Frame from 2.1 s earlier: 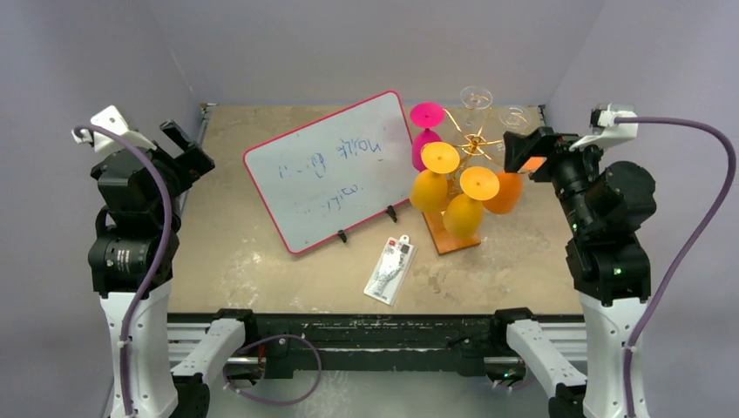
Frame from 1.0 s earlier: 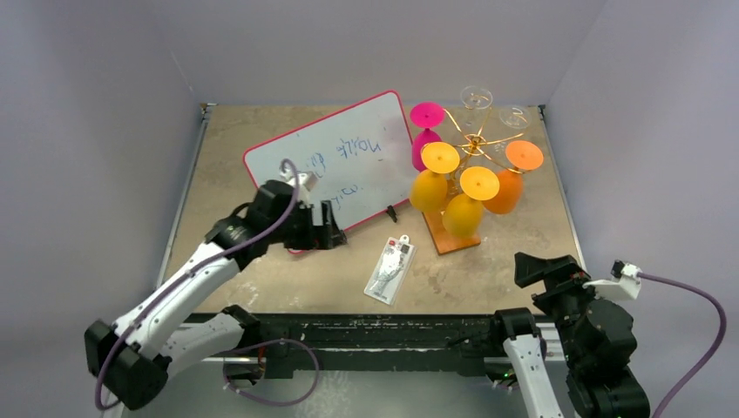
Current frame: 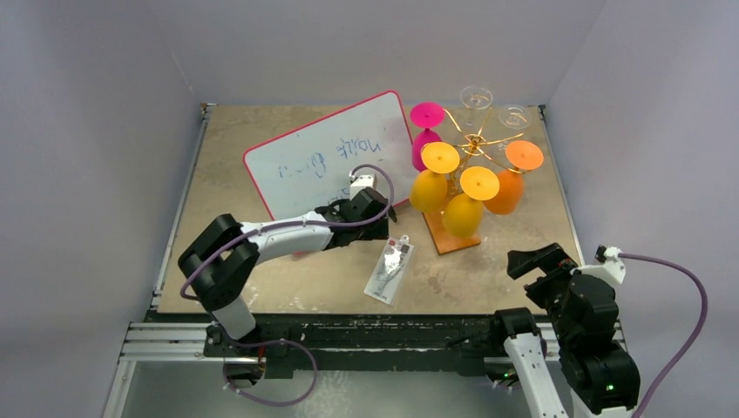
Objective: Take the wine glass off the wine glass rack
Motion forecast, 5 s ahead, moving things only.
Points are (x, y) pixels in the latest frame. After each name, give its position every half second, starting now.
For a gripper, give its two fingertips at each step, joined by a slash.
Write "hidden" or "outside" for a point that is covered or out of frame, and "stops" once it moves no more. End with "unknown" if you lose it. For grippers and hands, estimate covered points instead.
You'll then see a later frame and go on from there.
red-framed whiteboard: (333, 172) (326, 147) (322, 133) (320, 120) (318, 110) stops
flat white package: (389, 270) (389, 270) (389, 270) (389, 270) (389, 270) (389, 270) (389, 270) (389, 270) hidden (326, 234) (304, 232)
robot's left gripper: (360, 228)/(384, 228) (339, 211)/(363, 209) (336, 191)/(359, 190) (314, 178)/(337, 176) (314, 171)/(337, 169) (307, 184)/(331, 181) (349, 218)/(376, 219) (367, 253)/(395, 259) (354, 253)/(386, 259) (278, 244)/(309, 234) (295, 212)/(329, 203)

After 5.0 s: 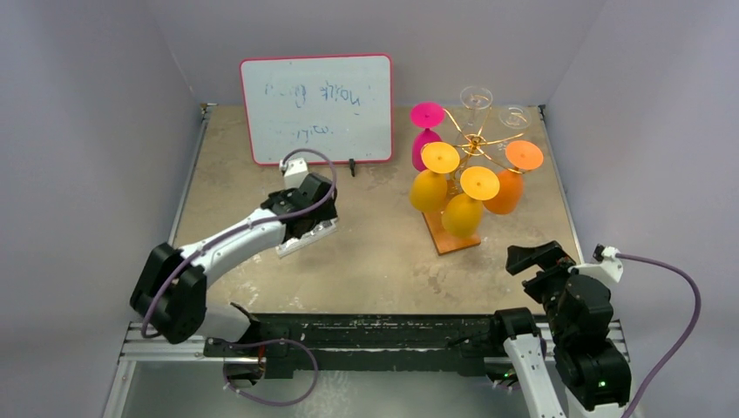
gold wine glass rack with wooden base: (461, 181) (461, 181) (461, 181) (461, 181) (461, 181) (461, 181) (461, 181) (461, 181) (460, 178) (460, 164) (457, 148)
yellow wine glass: (470, 202) (470, 202) (470, 202) (470, 202) (470, 202) (470, 202) (470, 202) (470, 202) (469, 200) (472, 181) (474, 162)
yellow wine glass: (434, 178) (434, 178) (434, 178) (434, 178) (434, 178) (434, 178) (434, 178) (434, 178) (432, 175) (434, 160) (435, 145)
pink wine glass: (427, 137) (427, 137) (427, 137) (427, 137) (427, 137) (427, 137) (427, 137) (427, 137) (427, 135) (426, 122) (424, 109)
orange wine glass: (512, 178) (512, 178) (512, 178) (512, 178) (512, 178) (512, 178) (512, 178) (512, 178) (510, 175) (510, 157) (508, 137)
clear wine glass: (471, 119) (471, 119) (471, 119) (471, 119) (471, 119) (471, 119) (471, 119) (471, 119) (471, 117) (468, 103) (463, 88)
clear wine glass: (503, 136) (503, 136) (503, 136) (503, 136) (503, 136) (503, 136) (503, 136) (503, 136) (503, 134) (501, 118) (496, 102)
robot's left gripper: (291, 218)/(324, 209) (314, 183)/(343, 178) (311, 172)/(339, 167) (319, 172)/(346, 167) (315, 177)/(343, 172) (312, 183)/(340, 175) (296, 198)/(325, 190) (279, 208)/(310, 199) (273, 224)/(305, 216) stops
robot's right gripper: (513, 246)/(540, 269) (514, 248)/(540, 271) (506, 246)/(535, 270) (499, 244)/(530, 267) (481, 242)/(504, 267) (474, 248)/(488, 274) (462, 248)/(475, 273) (454, 242)/(462, 265) (451, 230)/(456, 248) (454, 215)/(460, 233) (452, 198)/(461, 214)

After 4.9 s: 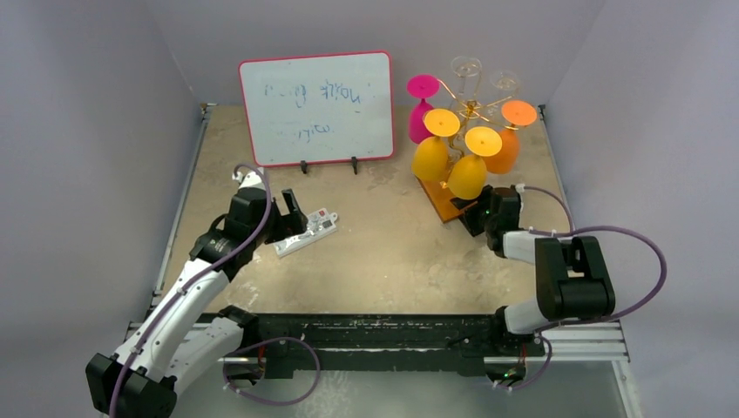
robot's left gripper: (273, 227)/(306, 219) (274, 227)/(307, 219) (272, 227)/(305, 218) (290, 227)/(319, 219) (325, 236)/(352, 232) (288, 232)/(316, 222) (288, 224)/(316, 213) (309, 218)/(339, 213) (248, 209)/(285, 198) (236, 217)/(273, 205) (229, 218)/(266, 204)
robot's right gripper: (453, 200)/(461, 216) (452, 194)/(465, 214) (470, 211)/(483, 235) (494, 206)/(508, 233) (516, 173)/(544, 194) (507, 147)/(538, 166) (505, 138)/(531, 155) (486, 139)/(500, 151) (487, 138)/(495, 146) (494, 136)/(497, 141) (497, 138)/(497, 139)

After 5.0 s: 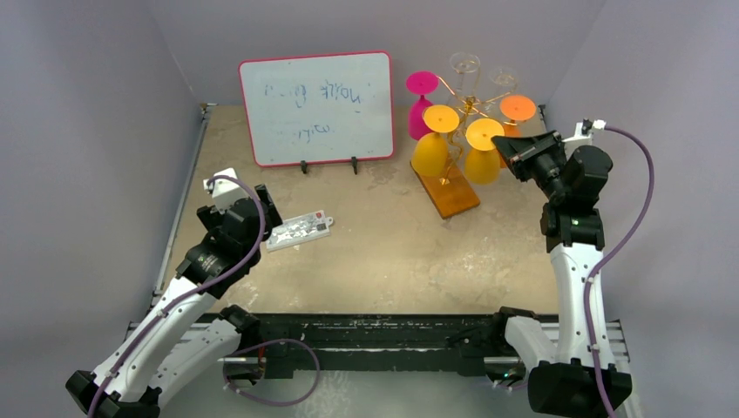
yellow wine glass: (484, 151) (477, 151) (478, 150) (474, 148) (474, 137) (484, 132) (485, 133) (484, 137) (479, 142) (473, 146) (470, 143)
robot's right gripper: (496, 138)/(496, 138) (495, 138)/(495, 138) (499, 137)/(499, 137) (488, 134)/(488, 134) (491, 124)/(491, 124) (508, 118)/(508, 118) (506, 121)/(506, 121) (506, 122)/(506, 122) (500, 131)/(500, 131) (494, 132)/(494, 132) (492, 128)/(492, 128)

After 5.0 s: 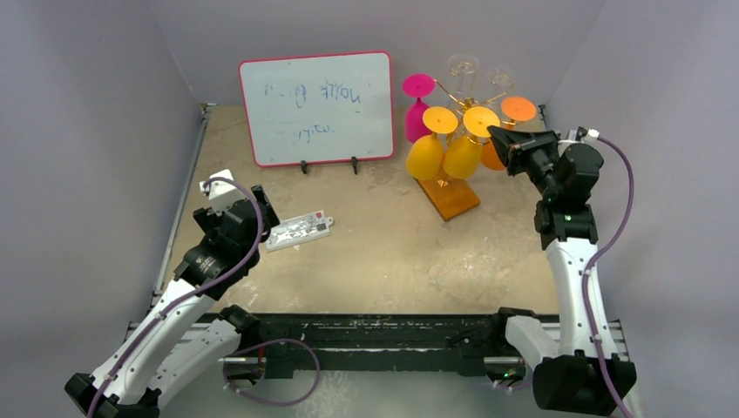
yellow wine glass: (470, 143) (471, 136) (478, 136) (484, 141) (488, 148) (494, 173) (473, 217) (445, 243) (436, 249) (412, 247) (398, 234)
robot's left gripper: (225, 219)/(262, 205) (225, 219)/(262, 205) (225, 219)/(262, 205) (225, 219)/(262, 204) (225, 219)/(262, 204) (225, 220)/(262, 204) (235, 221)/(273, 208) (257, 227)/(293, 217) (295, 231)/(327, 228) (337, 235)/(357, 231) (358, 224)/(373, 221)
robot's right gripper: (492, 128)/(492, 128) (491, 121)/(491, 121) (498, 124)/(498, 124) (504, 125)/(504, 125) (508, 134)/(508, 134) (511, 160)/(511, 160) (481, 204)/(481, 204) (451, 241)/(451, 241) (445, 246)/(445, 246) (421, 244)/(421, 244) (408, 229)/(408, 229)

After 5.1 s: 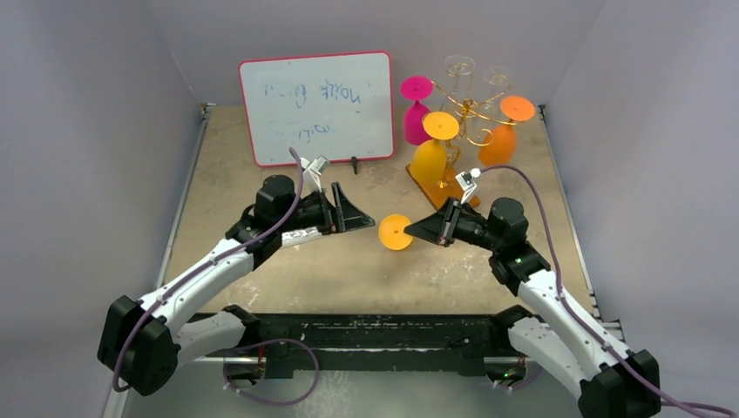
yellow wine glass: (396, 232) (385, 233) (372, 234) (372, 233) (373, 231) (371, 229) (360, 241) (355, 242) (360, 239) (366, 237) (371, 238)
robot's left gripper: (360, 224)/(373, 222) (376, 231)/(380, 232) (372, 229)/(373, 229) (369, 225)/(370, 225) (367, 225)/(368, 226) (331, 204)/(358, 204) (276, 206)/(306, 188) (280, 195)/(309, 176) (303, 195)/(327, 180) (332, 211)/(355, 205) (338, 218)/(356, 214)
robot's right gripper: (405, 228)/(405, 228) (393, 228)/(393, 228) (388, 238)/(391, 235) (376, 243)/(377, 242) (371, 237)/(371, 237) (366, 248)/(366, 248) (359, 278)/(359, 278) (359, 282)/(359, 282) (369, 267)/(369, 267) (380, 266)/(380, 266) (387, 266)/(387, 266)

